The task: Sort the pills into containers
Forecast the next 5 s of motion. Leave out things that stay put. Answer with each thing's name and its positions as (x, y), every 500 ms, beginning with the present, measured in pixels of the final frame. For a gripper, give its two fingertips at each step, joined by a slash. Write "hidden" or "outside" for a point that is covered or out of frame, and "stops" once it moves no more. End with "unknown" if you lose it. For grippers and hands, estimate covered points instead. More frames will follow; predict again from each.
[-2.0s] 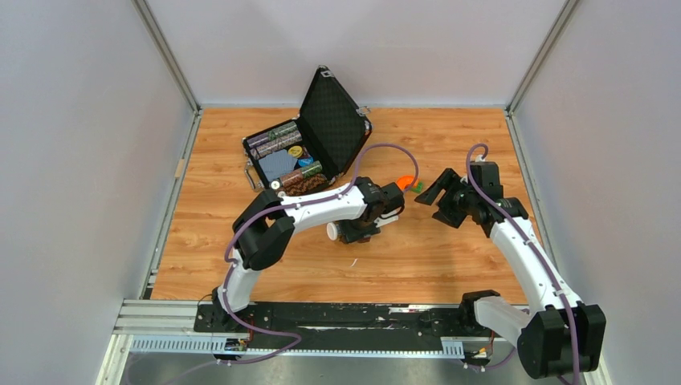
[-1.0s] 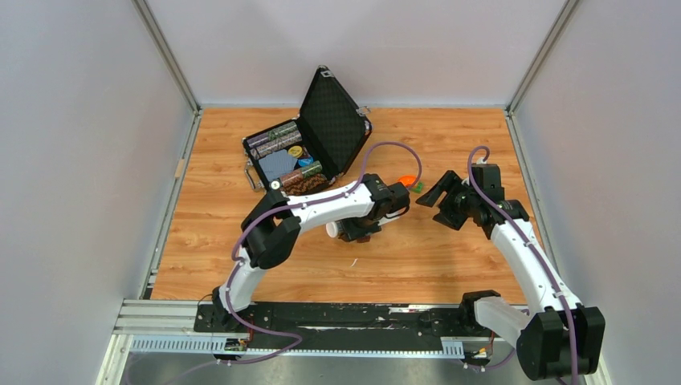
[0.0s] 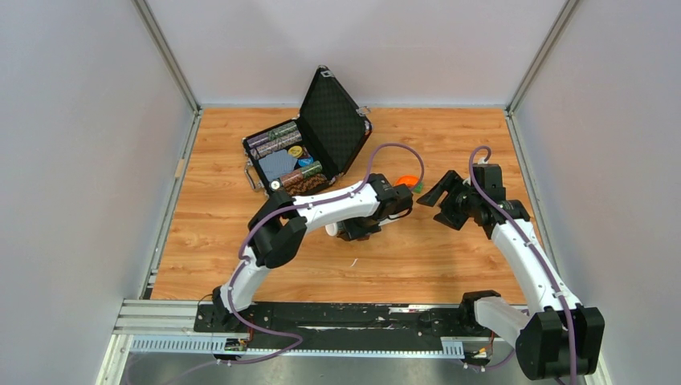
white pill bottle: (339, 228) (339, 227) (340, 225) (340, 225) (340, 227) hidden hidden (360, 189) (363, 185) (366, 186) (387, 200)
robot's left gripper: (334, 220)/(339, 236) (333, 219)/(337, 235) (335, 216)/(339, 232) (335, 217)/(340, 233) (334, 218)/(340, 233) (330, 208)/(340, 222) (347, 200)/(357, 214) (359, 184)/(367, 201) (364, 180)/(371, 198) (367, 181)/(374, 199) (388, 196)/(392, 213)
robot's right gripper: (419, 201)/(434, 216) (419, 202)/(434, 218) (420, 203)/(436, 219) (422, 203)/(437, 218) (422, 202)/(437, 218) (420, 202)/(434, 218) (411, 198)/(425, 214) (399, 188)/(413, 201) (385, 168)/(399, 173) (375, 170)/(387, 172) (392, 172)/(412, 180)

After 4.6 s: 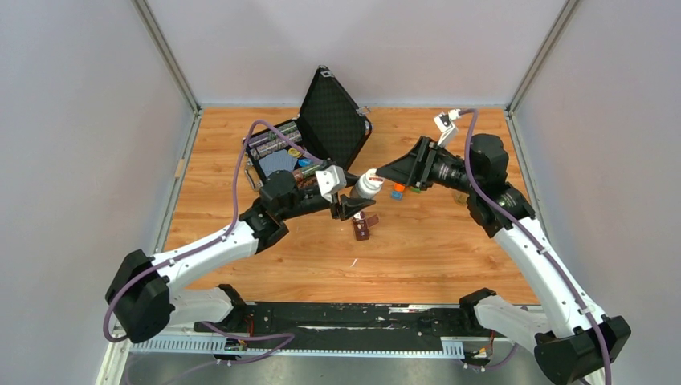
white pill bottle: (367, 186) (395, 205) (403, 210) (411, 216) (416, 216) (414, 219) (413, 217) stops
robot's left gripper: (369, 182)/(375, 200) (395, 206)/(399, 221) (416, 221)/(419, 235) (419, 214)/(422, 228) (416, 208)/(423, 232) (391, 200)/(404, 225) (363, 172)/(385, 191) (371, 181)/(387, 190) (393, 201)/(403, 201) (407, 201)/(414, 201) (407, 207)/(413, 206)
robot's right gripper: (377, 171)/(386, 172) (399, 174)/(422, 185) (412, 194)/(440, 209) (404, 214)/(426, 222) (408, 213)/(425, 219) (409, 215)/(426, 221) (399, 210)/(427, 221) (414, 193)/(432, 206) (421, 205)/(430, 214) (422, 204)/(428, 210) (419, 204)/(424, 209)

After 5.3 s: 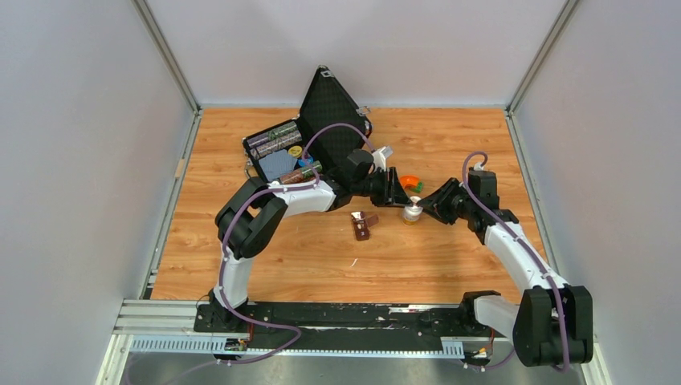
robot's left gripper: (406, 205)/(413, 204) (407, 202)/(414, 200) (407, 203)/(411, 202) (407, 201)/(409, 200) (407, 197)/(409, 197) (408, 196)/(410, 196) (383, 191)/(396, 192) (344, 213)/(358, 214) (338, 214)/(350, 213) (347, 217)/(357, 215) (349, 217)/(357, 215)
robot's right gripper: (418, 203)/(423, 208) (417, 203)/(422, 208) (415, 202)/(419, 207) (414, 200)/(417, 204) (415, 198)/(417, 201) (415, 198)/(420, 203) (414, 183)/(430, 197) (392, 198)/(402, 203) (387, 218)/(394, 221) (380, 221)/(386, 223) (369, 217)/(377, 220)

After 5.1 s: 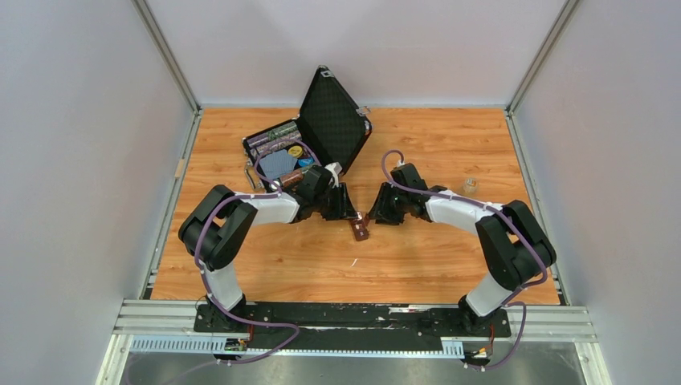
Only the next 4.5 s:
robot's left gripper: (349, 217)/(357, 215) (350, 216)/(357, 215) (349, 215)/(359, 213) (346, 220)/(356, 219) (348, 223)/(355, 222) (346, 226)/(352, 226) (350, 224)/(352, 224) (350, 225)/(353, 225) (342, 217)/(348, 217) (300, 186)/(327, 190)
robot's right gripper: (367, 217)/(375, 221) (362, 221)/(373, 225) (362, 223)/(372, 227) (361, 225)/(372, 229) (360, 224)/(373, 228) (360, 221)/(379, 227) (361, 221)/(373, 224) (360, 227)/(369, 229) (361, 226)/(377, 228) (386, 189)/(415, 197)

